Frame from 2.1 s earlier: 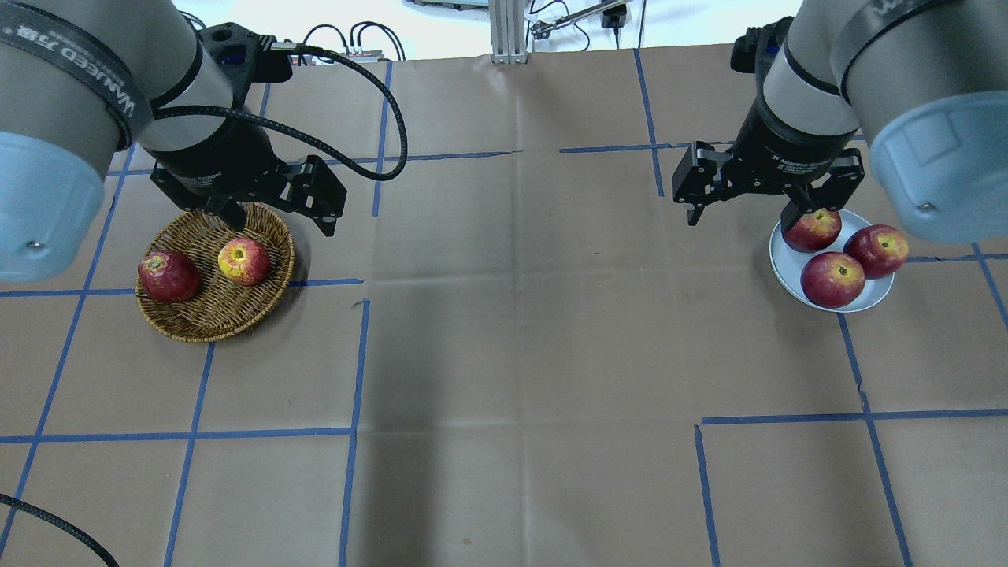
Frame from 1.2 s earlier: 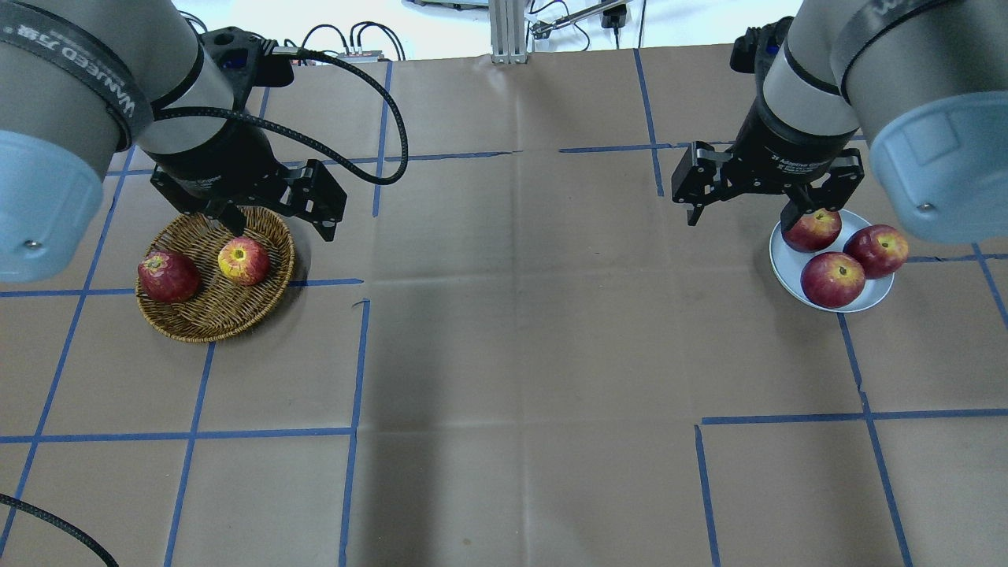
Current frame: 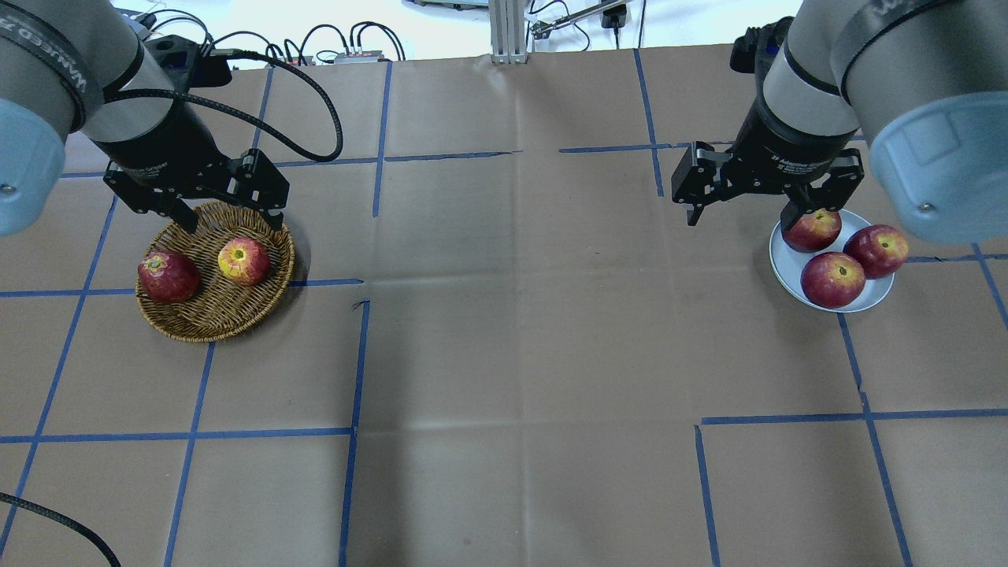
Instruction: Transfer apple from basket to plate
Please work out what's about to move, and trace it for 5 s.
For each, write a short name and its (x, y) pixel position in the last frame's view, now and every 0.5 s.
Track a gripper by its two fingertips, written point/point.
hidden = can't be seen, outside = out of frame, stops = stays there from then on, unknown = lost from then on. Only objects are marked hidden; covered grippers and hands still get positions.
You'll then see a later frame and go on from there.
red-yellow apple: (243, 261) (243, 261) (243, 261) (243, 261) (243, 261) (243, 261) (242, 261) (239, 260) (262, 238) (314, 210) (447, 213)
robot's left gripper: (195, 224)/(273, 221) (195, 215)/(258, 226) (202, 229)/(254, 247) (214, 222)/(261, 245) (223, 240)/(265, 265) (219, 249)/(260, 274) (224, 254)/(264, 279) (226, 263)/(260, 283) (226, 242)/(253, 256) (301, 215)/(334, 224) (432, 220)/(466, 224)

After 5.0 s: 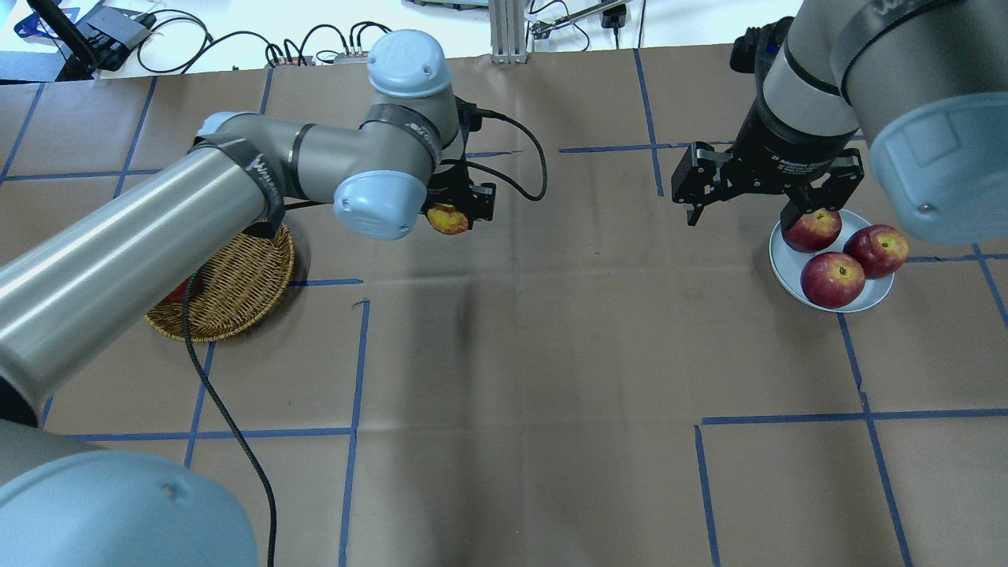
red-yellow apple: (449, 213) (505, 238) (515, 248) (524, 258) stops
robot's left gripper: (433, 220)/(467, 225) (487, 246)/(520, 251) (496, 264)/(529, 270) (500, 267)/(539, 274) (493, 251)/(548, 260) (432, 206)/(495, 213) (311, 202)/(386, 211) (251, 202)/(335, 209) (230, 212)/(312, 215) stops
robot's right gripper: (694, 217)/(780, 223) (695, 218)/(780, 224) (695, 218)/(780, 224) (695, 218)/(780, 224) (695, 218)/(780, 224) (695, 215)/(780, 221) (685, 202)/(770, 208) (614, 191)/(692, 196) (529, 201)/(597, 208) (496, 227)/(555, 232) (498, 250)/(553, 254)

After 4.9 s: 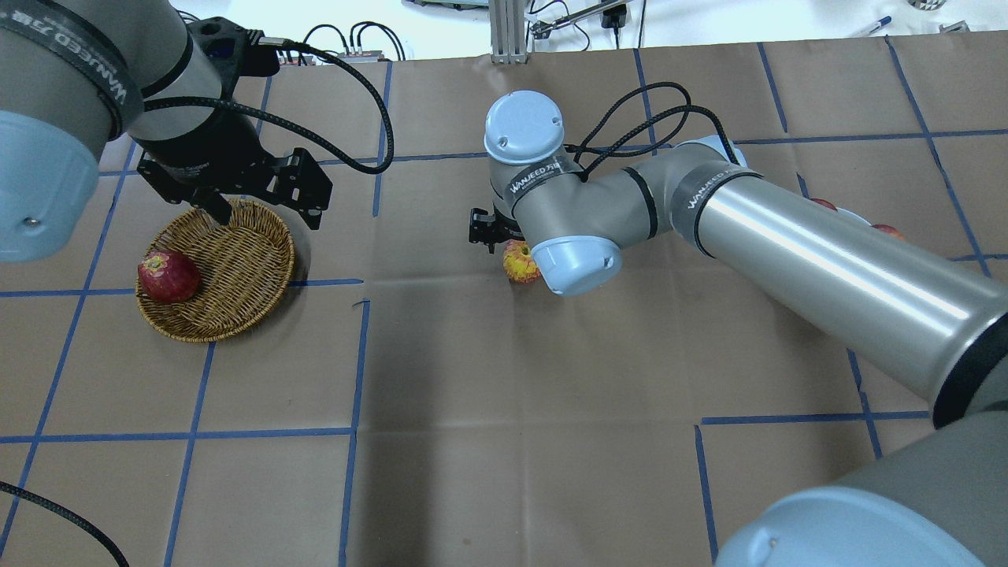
red-yellow apple: (524, 258) (524, 258) (524, 258) (525, 250) (562, 207) (668, 193) (824, 199) (896, 212) (890, 231) (881, 234) (871, 232)
robot's right gripper: (496, 246)/(553, 250) (500, 253)/(554, 257) (501, 250)/(552, 254) (510, 243)/(542, 245) (522, 203)/(557, 206) (651, 171)/(690, 169) (807, 194)/(846, 190) (879, 216)/(914, 211) (864, 233)/(896, 229) (851, 228)/(882, 224) (842, 224)/(873, 220)

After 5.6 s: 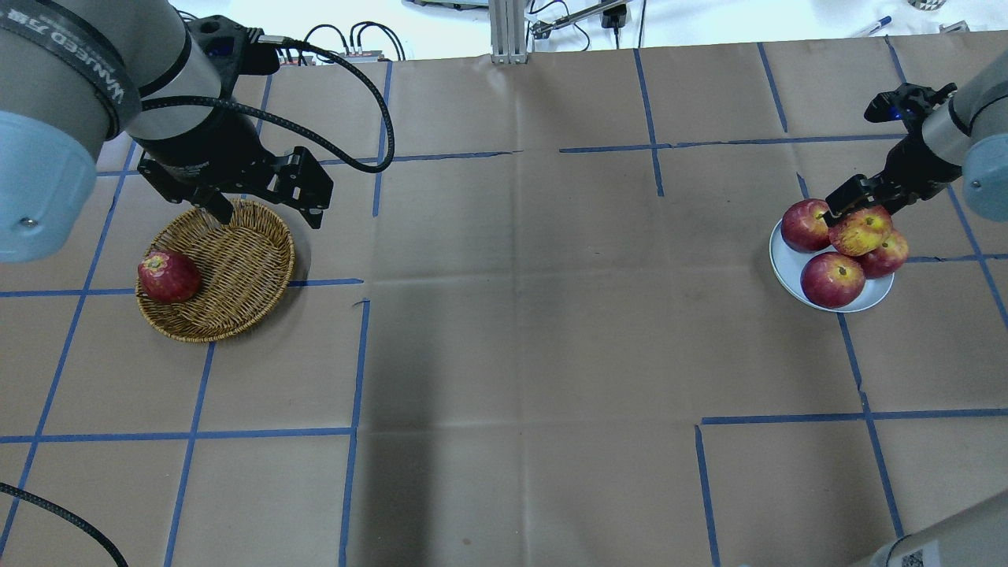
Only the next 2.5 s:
robot's right gripper: (832, 219)/(880, 212) (832, 180)/(890, 167) (805, 166)/(877, 158) (739, 217)/(826, 215) (719, 230)/(807, 234) (696, 208)/(784, 205)

